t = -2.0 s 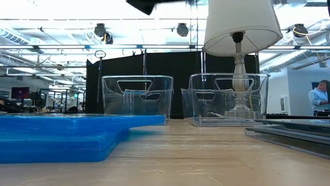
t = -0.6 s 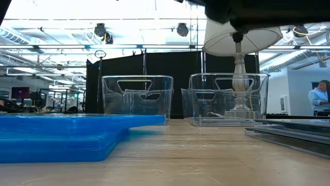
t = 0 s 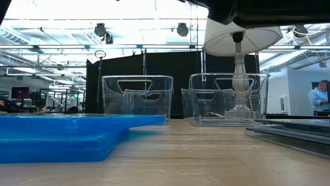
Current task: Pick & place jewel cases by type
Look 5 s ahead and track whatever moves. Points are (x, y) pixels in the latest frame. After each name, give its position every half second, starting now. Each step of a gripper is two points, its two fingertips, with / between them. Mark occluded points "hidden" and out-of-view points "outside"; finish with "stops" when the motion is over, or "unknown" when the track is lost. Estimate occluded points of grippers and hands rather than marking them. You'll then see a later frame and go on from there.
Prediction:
clear CD jewel case: (306, 126) (306, 126) (306, 126) (306, 126) (306, 126) (306, 126) (306, 126) (306, 126) (306, 106) (305, 82) (304, 67)
right gripper: outside outside outside outside outside (329, 108)/(329, 124) (329, 113)/(329, 129) (329, 118)/(329, 132) (329, 95)/(329, 108) (329, 66)/(329, 77) (329, 49)/(329, 59)

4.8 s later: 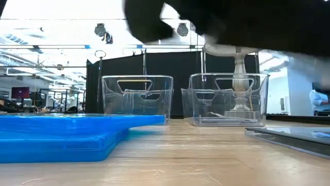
clear CD jewel case: (304, 67) hidden (246, 9) (217, 39) (224, 74) (222, 90) (221, 96) (221, 99) (223, 108) (225, 116) (225, 116)
left gripper: outside (202, 54)/(216, 45) (196, 62)/(207, 52) (188, 67)/(200, 59) (176, 77)/(187, 69) (175, 78)/(186, 69) (175, 78)/(186, 70) (179, 80)/(191, 72) (185, 81)/(195, 74) (176, 77)/(187, 69) (145, 46)/(158, 40)
right gripper: (329, 49)/(329, 59) outside outside (225, 23)/(230, 21) (229, 56)/(233, 54) (229, 72)/(232, 70) (227, 79)/(231, 77) (221, 83)/(228, 83) (213, 83)/(224, 85) (212, 78)/(222, 80) (230, 57)/(238, 57)

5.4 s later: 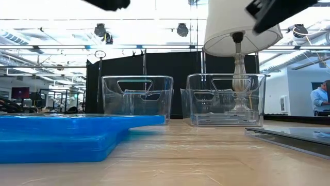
left gripper: (113, 9)/(126, 6) (37, 20)/(51, 17) (15, 65)/(27, 60) (26, 70)/(38, 65) (28, 74)/(39, 69) (17, 81)/(25, 76) (3, 88)/(7, 84) (15, 108)/(20, 102) (29, 116)/(39, 114) stops
right gripper: (255, 31)/(259, 29) (206, 62)/(211, 64) (181, 64)/(193, 63) (169, 67)/(177, 72) (175, 82)/(183, 96) (171, 96)/(182, 111) (163, 109)/(177, 123) (157, 104)/(172, 121) (154, 108)/(169, 126) (151, 108)/(165, 127) (147, 106)/(162, 126)

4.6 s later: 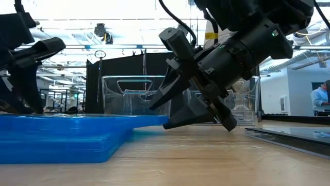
blue Blu-ray case: (58, 145) (58, 145) (58, 145) (58, 145) (58, 145) (59, 144) (64, 142) (66, 141) stops
left gripper: (31, 115)/(41, 114) (32, 115)/(44, 114) (51, 117)/(60, 114) (44, 95)/(53, 90) outside outside outside (3, 83)/(7, 78) (26, 100)/(33, 95) (46, 114)/(56, 109) (54, 116)/(65, 113)
right gripper: (151, 108)/(164, 127) (147, 105)/(161, 124) (143, 98)/(154, 115) (150, 105)/(160, 126) (155, 108)/(164, 130) (170, 113)/(180, 135) (168, 113)/(179, 132) (161, 109)/(171, 126) (162, 107)/(172, 123) (162, 103)/(172, 119) (161, 98)/(169, 116)

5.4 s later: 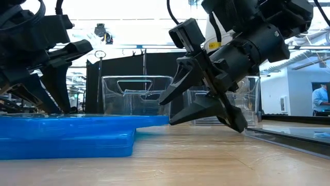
blue Blu-ray case: (75, 126) (77, 126) (77, 126) (77, 126) (76, 126) (75, 126) (75, 126) (77, 125) (76, 127) (54, 137) (32, 147)
blue Blu-ray case: (66, 141) (66, 141) (66, 141) (66, 141) (66, 141) (66, 141) (66, 141) (70, 141) (77, 140) stops
left gripper: (59, 116)/(69, 114) (59, 117)/(69, 115) (26, 103)/(40, 101) outside outside outside outside (2, 125)/(10, 123) (13, 125)/(25, 123) (19, 124)/(32, 122) (26, 123)/(39, 121)
right gripper: (160, 103)/(171, 123) (163, 107)/(173, 126) (167, 108)/(177, 127) (171, 105)/(179, 126) (166, 107)/(174, 125) (164, 110)/(172, 127) (164, 108)/(172, 124) (164, 106)/(171, 123) (165, 105)/(172, 122) (167, 103)/(171, 116) (168, 102)/(170, 110)

